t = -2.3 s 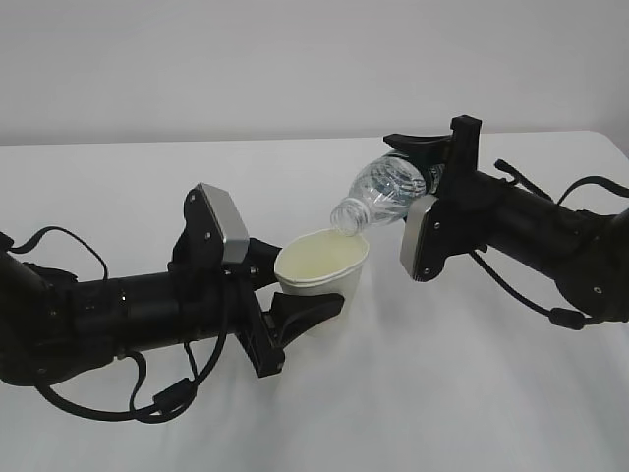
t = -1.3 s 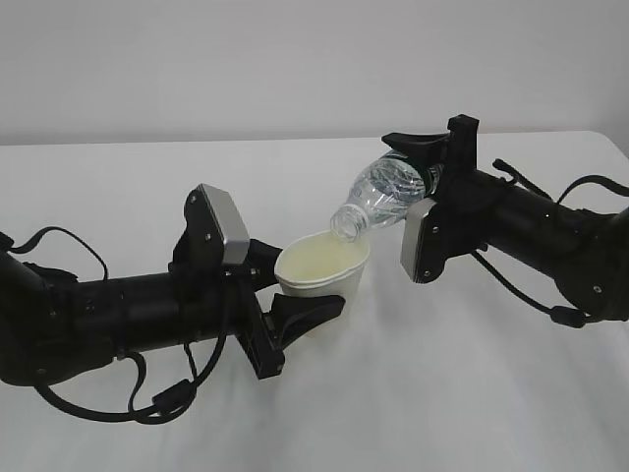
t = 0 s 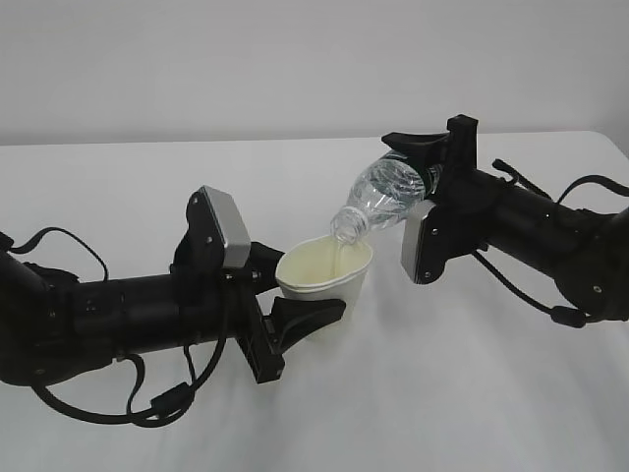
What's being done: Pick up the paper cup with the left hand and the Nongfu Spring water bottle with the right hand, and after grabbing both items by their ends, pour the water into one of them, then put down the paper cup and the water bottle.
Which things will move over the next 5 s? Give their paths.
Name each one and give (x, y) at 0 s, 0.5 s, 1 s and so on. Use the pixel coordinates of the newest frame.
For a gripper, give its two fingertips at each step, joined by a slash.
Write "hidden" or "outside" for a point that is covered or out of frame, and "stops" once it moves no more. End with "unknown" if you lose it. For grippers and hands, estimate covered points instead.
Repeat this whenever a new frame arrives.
robot's right gripper: (386, 180)/(390, 141) (386, 180)/(390, 141) (387, 179)/(391, 140) (387, 179)/(391, 140) (387, 178)/(391, 141) (388, 177)/(391, 140) (388, 163)/(392, 125) stops

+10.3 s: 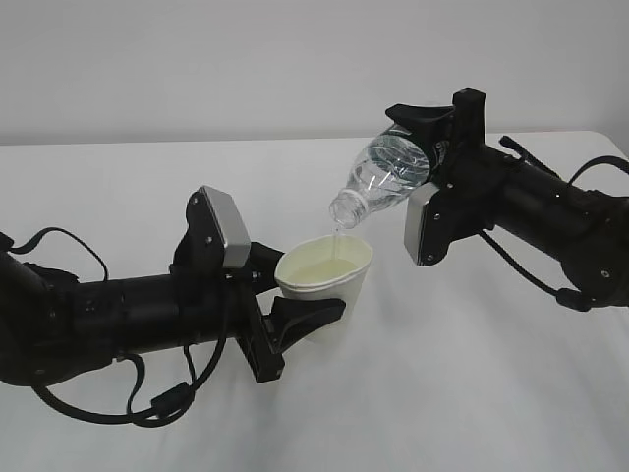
clear plastic water bottle: (395, 165) (395, 165) (395, 165) (394, 165) (392, 163) (393, 159) (397, 154) (405, 143) (417, 135) (432, 130) (446, 125)
robot's right gripper: (391, 152)/(395, 114) (391, 152)/(395, 114) (391, 152)/(395, 114) (391, 152)/(394, 114) (387, 150)/(391, 112) (388, 150)/(395, 110) (390, 152)/(401, 111) (394, 148)/(411, 107) (397, 143)/(421, 105) (406, 146)/(435, 111) (417, 152)/(450, 122)

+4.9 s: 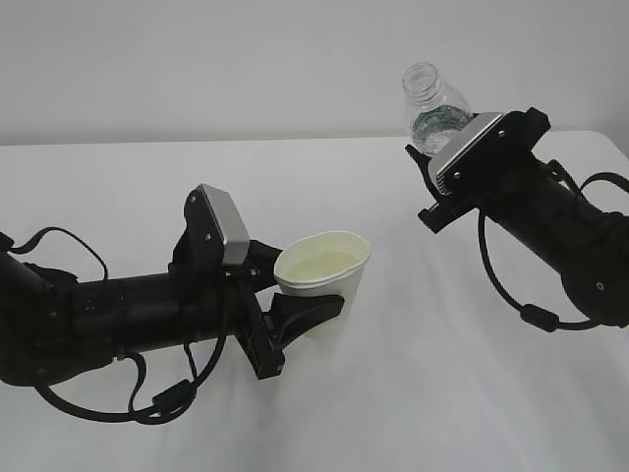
white paper cup: (322, 282) (322, 281) (322, 281) (322, 281) (322, 281) (320, 275) (317, 269) (309, 253) (288, 230) (256, 211) (220, 196)
clear plastic water bottle: (443, 126) (455, 121) (469, 119) (484, 117) (498, 115) (508, 124) (518, 132) (521, 137) stops
robot's left gripper: (319, 271)/(338, 302) (319, 271)/(338, 302) (319, 271)/(338, 301) (319, 271)/(338, 301) (319, 271)/(338, 301) (319, 271)/(338, 301) (315, 264)/(335, 292) (307, 246)/(330, 270) (284, 223)/(310, 242) (257, 205)/(286, 220) (213, 190)/(242, 202)
robot's right gripper: (416, 151)/(448, 120) (422, 153)/(457, 126) (431, 154)/(468, 133) (441, 153)/(479, 136) (455, 152)/(495, 138) (470, 166)/(511, 156) (474, 168)/(515, 160) (474, 173)/(515, 165) stops

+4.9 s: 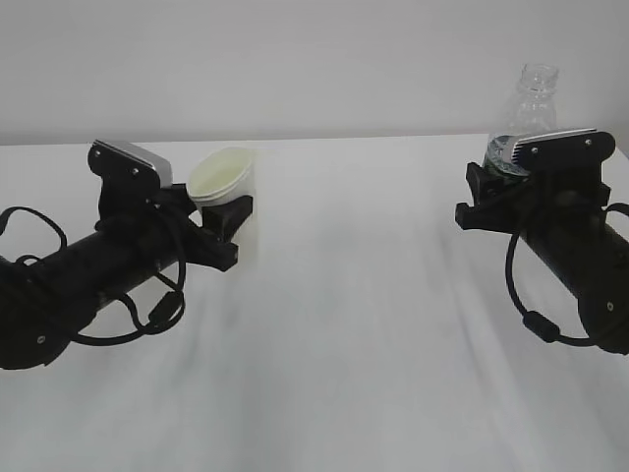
white paper cup: (226, 199) (187, 185) (154, 177) (125, 173) (107, 176) (102, 187) (96, 198) (100, 217) stops
robot's left gripper: (221, 193)/(249, 205) (180, 182)/(210, 191) (145, 176)/(176, 182) (115, 171)/(147, 177) (90, 169)/(123, 173) (79, 169)/(113, 172) (88, 197)/(120, 200) (93, 216)/(124, 219) (93, 216)/(124, 219) (93, 215)/(124, 219) (85, 212)/(131, 218)

